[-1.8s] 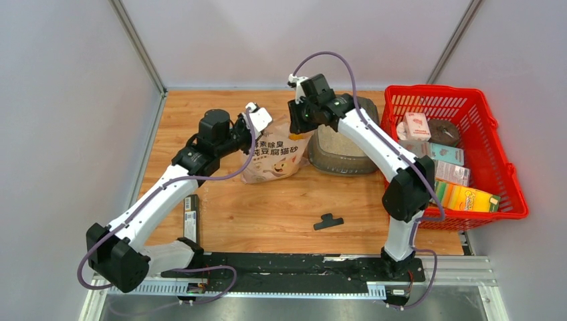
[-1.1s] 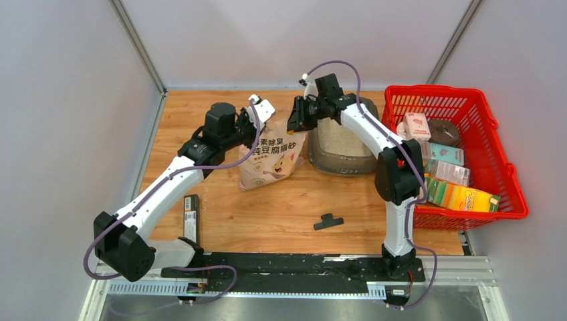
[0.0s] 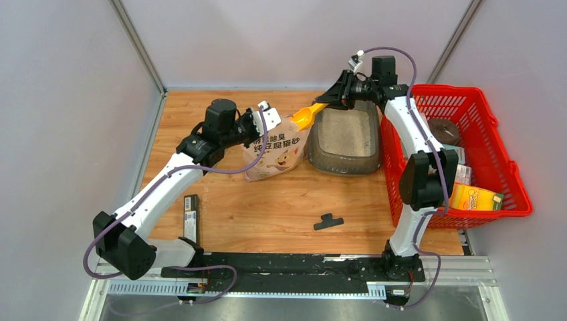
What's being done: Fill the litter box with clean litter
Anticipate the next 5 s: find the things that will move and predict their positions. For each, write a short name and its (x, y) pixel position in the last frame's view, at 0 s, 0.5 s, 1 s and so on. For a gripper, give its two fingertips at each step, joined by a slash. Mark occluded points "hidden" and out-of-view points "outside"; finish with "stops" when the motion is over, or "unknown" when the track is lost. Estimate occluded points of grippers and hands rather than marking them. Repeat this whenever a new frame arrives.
yellow plastic scoop: (312, 114) (315, 113) (327, 106) (361, 96) (372, 93) (367, 93) (357, 147) (354, 186) (357, 183) (350, 187) (342, 190)
robot's right gripper: (319, 100)/(321, 103) (330, 97)/(331, 100) (344, 91)/(345, 94) (381, 84)/(381, 88) (391, 80)/(394, 83) (369, 75)/(374, 75) (357, 137)/(361, 135) (355, 183)/(358, 179) (350, 180)/(350, 175) (347, 188)/(344, 174) (332, 172)/(337, 155)

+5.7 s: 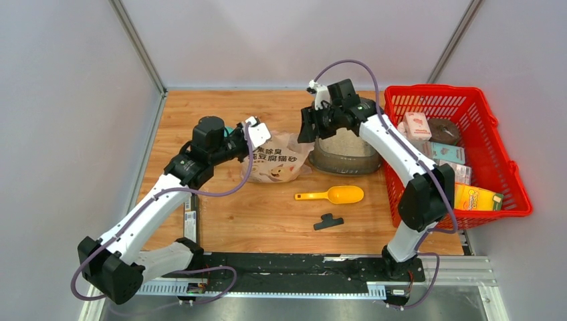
pink cat litter bag: (277, 158) (274, 163) (271, 169) (269, 172) (267, 172) (266, 172) (264, 171) (263, 171) (263, 170) (261, 168) (260, 166)
robot's left gripper: (262, 137)/(262, 137) (256, 145)/(256, 145) (251, 153)/(251, 153) (252, 148)/(252, 148) (248, 151)/(248, 151) (248, 151)/(248, 151) (248, 151)/(248, 151) (249, 151)/(249, 151) (250, 149)/(250, 149) (248, 134)/(251, 138) (239, 80)/(240, 82)
robot's right gripper: (299, 141)/(311, 137) (300, 147)/(301, 147) (290, 141)/(300, 134) (320, 179)/(325, 163) (299, 175)/(303, 159) (291, 173)/(295, 158) (286, 174)/(289, 163) (280, 172)/(282, 162) (278, 170)/(280, 161) (279, 162)/(279, 162) (281, 161)/(281, 161)

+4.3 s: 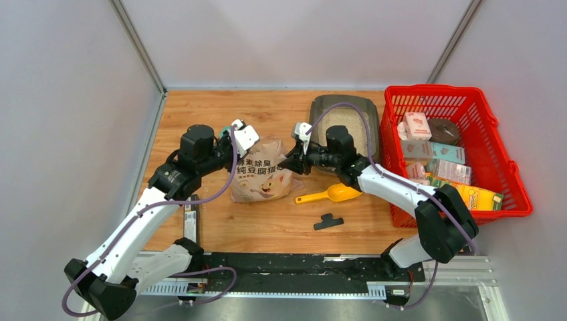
robot's left gripper: (250, 148)/(250, 148) (239, 84)/(243, 89) (248, 112)/(248, 112) (276, 152)/(276, 152) (285, 144)/(285, 144) (288, 138)/(288, 138) (263, 126)/(263, 126) (283, 145)/(283, 145) (291, 150)/(291, 150) (292, 149)/(292, 149) (289, 146)/(289, 146)
robot's right gripper: (278, 165)/(279, 162) (281, 161)/(281, 161) (281, 161)/(281, 161) (281, 162)/(281, 162) (282, 162)/(282, 162) (282, 161)/(282, 161) (283, 161)/(283, 161) (282, 162)/(282, 162) (283, 160)/(283, 160) (288, 158)/(289, 156) (290, 157)/(292, 150)

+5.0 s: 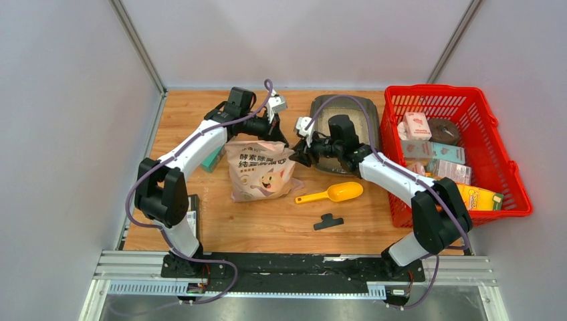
robot's left gripper: (289, 146)/(289, 146) (290, 148)/(290, 148) (288, 148)/(288, 148) (286, 147)/(286, 147) (287, 147)/(287, 147) (282, 141)/(282, 141) (271, 138)/(271, 138) (228, 149)/(233, 153) (221, 162)/(228, 170) (223, 164)/(232, 177) (239, 151)/(245, 158)
robot's right gripper: (290, 157)/(292, 150) (290, 158)/(294, 144) (285, 162)/(287, 149) (282, 159)/(283, 146) (281, 159)/(282, 151) (280, 159)/(281, 152) (279, 158)/(279, 156) (276, 156)/(276, 156) (272, 152)/(272, 152) stops

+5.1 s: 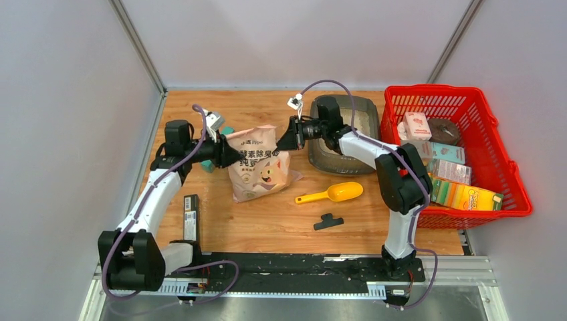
pink cat litter bag: (261, 164) (261, 160) (262, 155) (266, 153) (269, 152) (270, 152) (270, 153) stops
robot's left gripper: (241, 153)/(245, 156) (240, 151)/(240, 151) (241, 152)/(244, 150) (246, 148)/(246, 148) (248, 151)/(248, 151) (245, 149)/(247, 142) (255, 148)/(258, 148) (256, 148)/(256, 148) stops
robot's right gripper: (273, 148)/(273, 148) (278, 147)/(278, 147) (282, 141)/(282, 141) (285, 143)/(285, 143) (290, 147)/(290, 147) (290, 148)/(290, 148) (290, 148)/(290, 148) (290, 147)/(291, 147) (288, 146)/(290, 149) (277, 147)/(278, 148) (279, 149)/(279, 149)

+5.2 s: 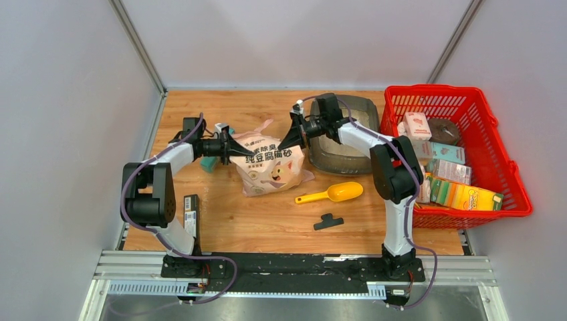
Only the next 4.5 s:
pink cat litter bag: (270, 160) (273, 154) (275, 155) (276, 159) (277, 166) (277, 167) (276, 168) (276, 169) stops
robot's left gripper: (253, 154)/(253, 154) (228, 149)/(235, 148) (257, 135)/(260, 155) (279, 143)/(276, 161) (276, 148)/(274, 161) (276, 152)/(275, 161) (276, 156)/(276, 162) stops
robot's right gripper: (279, 147)/(279, 147) (284, 149)/(284, 149) (284, 149)/(284, 149) (284, 149)/(284, 149) (284, 149)/(284, 149) (286, 151)/(286, 151) (302, 130)/(304, 136) (304, 163)/(304, 148) (290, 166)/(288, 150) (290, 165)/(288, 151)

